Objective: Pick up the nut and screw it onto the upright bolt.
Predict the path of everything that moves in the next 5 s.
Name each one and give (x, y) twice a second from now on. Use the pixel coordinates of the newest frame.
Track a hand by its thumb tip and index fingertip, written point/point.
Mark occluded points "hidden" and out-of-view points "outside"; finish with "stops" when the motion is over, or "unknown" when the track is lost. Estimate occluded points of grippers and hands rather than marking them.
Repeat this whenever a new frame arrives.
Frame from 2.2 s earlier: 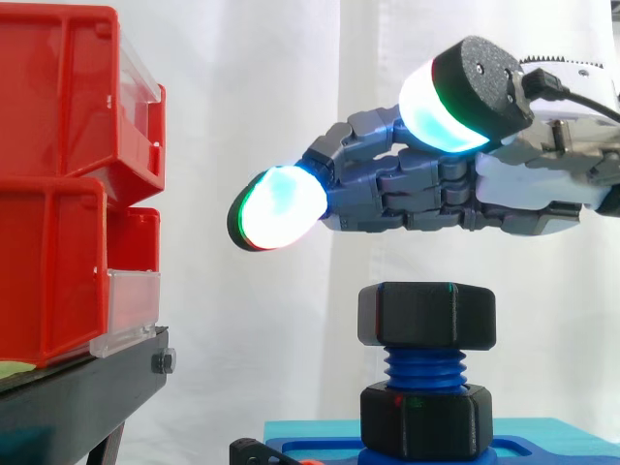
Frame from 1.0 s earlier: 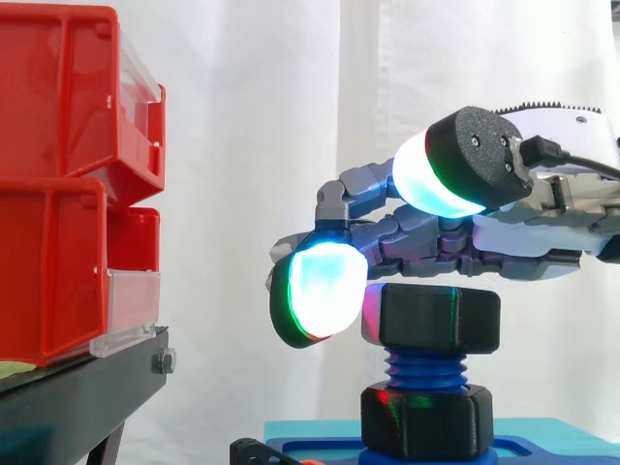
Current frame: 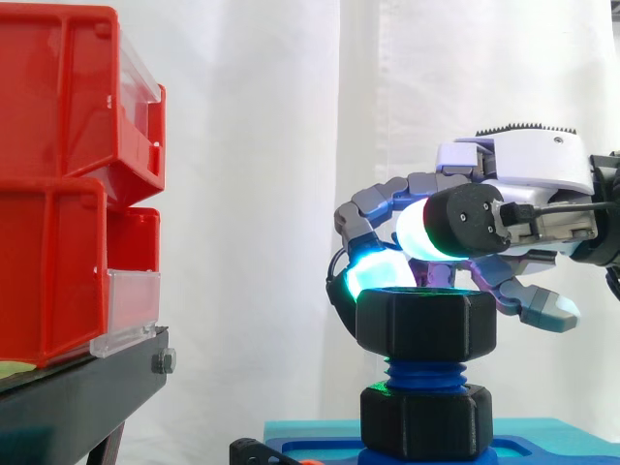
five-fingered robot hand: (409, 232)/(384, 316) (403, 174)/(283, 273) (411, 141)/(246, 254) (417, 145)/(256, 283) (423, 160)/(276, 305) (429, 179)/(300, 326) (430, 193)/(320, 336) (426, 201)/(335, 328) (421, 199)/(342, 313) (415, 155)/(320, 271) (428, 176)/(273, 264)

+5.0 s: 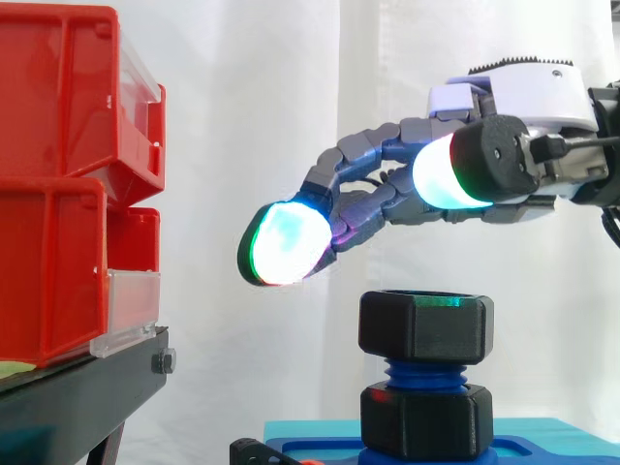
five-fingered robot hand: (428, 176)/(273, 264) (433, 182)/(260, 283) (459, 217)/(298, 343) (456, 233)/(332, 356) (444, 235)/(372, 351) (443, 226)/(349, 339) (446, 216)/(311, 326) (449, 208)/(285, 318) (452, 209)/(304, 330) (446, 215)/(324, 334) (438, 216)/(329, 328)

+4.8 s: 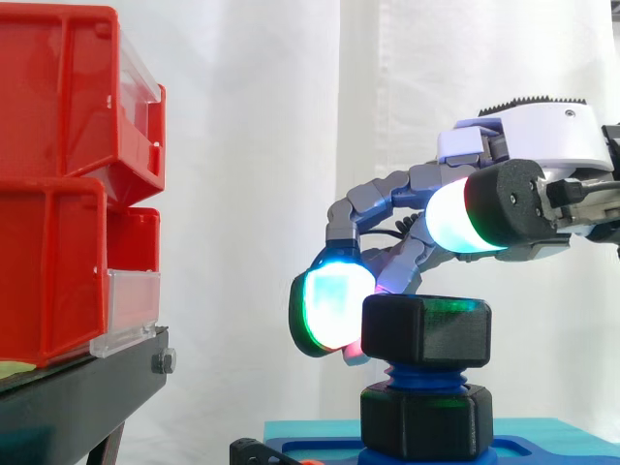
five-fingered robot hand: (440, 219)/(332, 332) (436, 211)/(324, 323) (446, 210)/(315, 332) (453, 211)/(315, 339) (449, 218)/(336, 343) (435, 224)/(372, 334) (425, 210)/(338, 313) (427, 208)/(306, 313) (438, 221)/(308, 329) (448, 234)/(310, 345) (440, 234)/(342, 341)

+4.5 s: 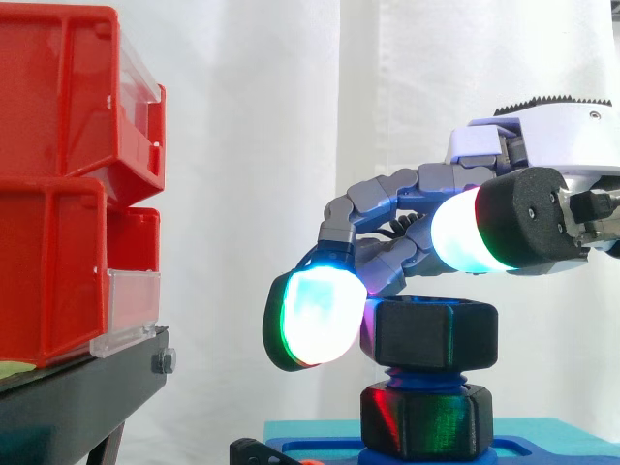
five-fingered robot hand: (448, 234)/(310, 345) (440, 234)/(342, 341) (433, 234)/(373, 338) (426, 221)/(331, 319) (425, 194)/(287, 294) (430, 183)/(265, 289) (437, 190)/(281, 306) (445, 207)/(303, 329) (452, 238)/(314, 351) (446, 238)/(324, 346) (436, 218)/(319, 321)

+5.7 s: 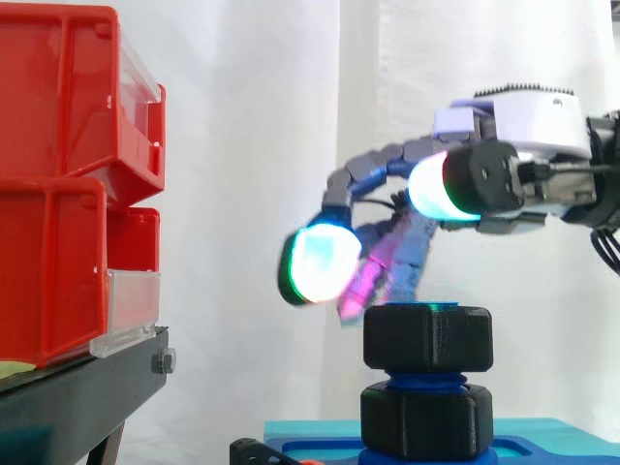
five-fingered robot hand: (421, 189)/(313, 285) (423, 159)/(272, 253) (436, 169)/(261, 270) (449, 219)/(280, 319) (451, 236)/(299, 339) (442, 241)/(319, 339) (441, 227)/(310, 328) (442, 229)/(308, 335) (449, 248)/(331, 352) (445, 254)/(379, 351) (437, 238)/(377, 322)

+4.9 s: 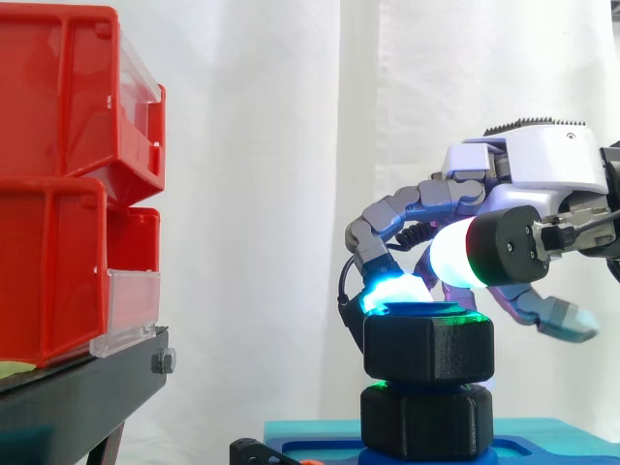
five-fingered robot hand: (442, 255)/(399, 337) (418, 171)/(291, 260) (434, 167)/(256, 267) (449, 210)/(293, 321) (454, 235)/(331, 353) (447, 234)/(362, 345) (443, 231)/(387, 322) (436, 202)/(330, 290) (434, 180)/(271, 270) (450, 209)/(283, 304) (467, 238)/(296, 339)

